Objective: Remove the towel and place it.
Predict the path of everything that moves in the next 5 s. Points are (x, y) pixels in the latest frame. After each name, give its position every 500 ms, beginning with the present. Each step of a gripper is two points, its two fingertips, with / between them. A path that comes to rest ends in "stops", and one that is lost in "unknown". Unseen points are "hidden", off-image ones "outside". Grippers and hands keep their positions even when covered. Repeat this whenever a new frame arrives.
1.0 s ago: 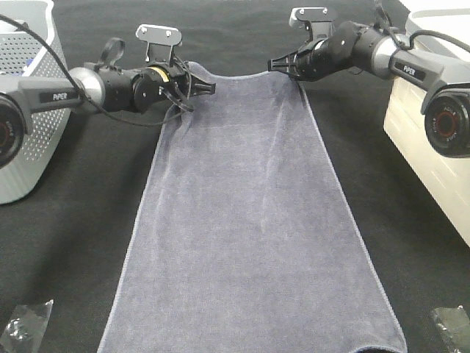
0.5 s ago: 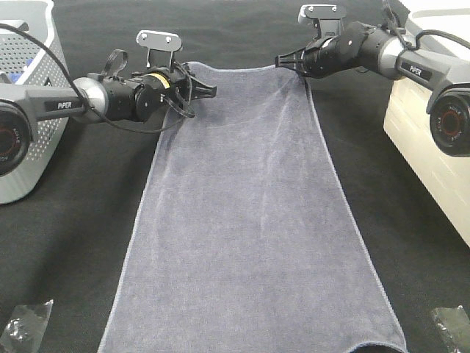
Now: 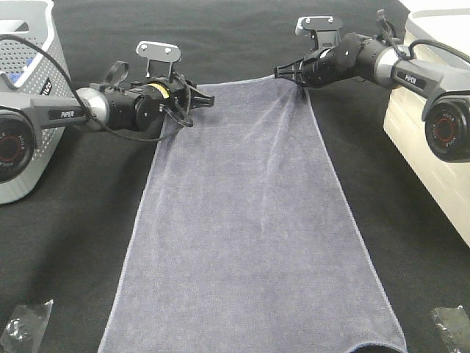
left gripper: (185, 86)/(189, 86) (175, 83)/(178, 83) (174, 85)/(178, 85) (182, 88)/(188, 88) (176, 92)/(183, 93) (168, 90)/(175, 92) (167, 86)/(175, 88) (161, 56)/(176, 60) (156, 24)/(175, 31) outside outside
right gripper: (296, 76)/(300, 76) (298, 77)/(302, 77) (298, 77)/(302, 77) (298, 77)/(302, 77) (298, 78)/(302, 78) (299, 78)/(303, 78) (303, 79)/(311, 79) (303, 58)/(324, 59) (300, 29)/(333, 34) outside outside

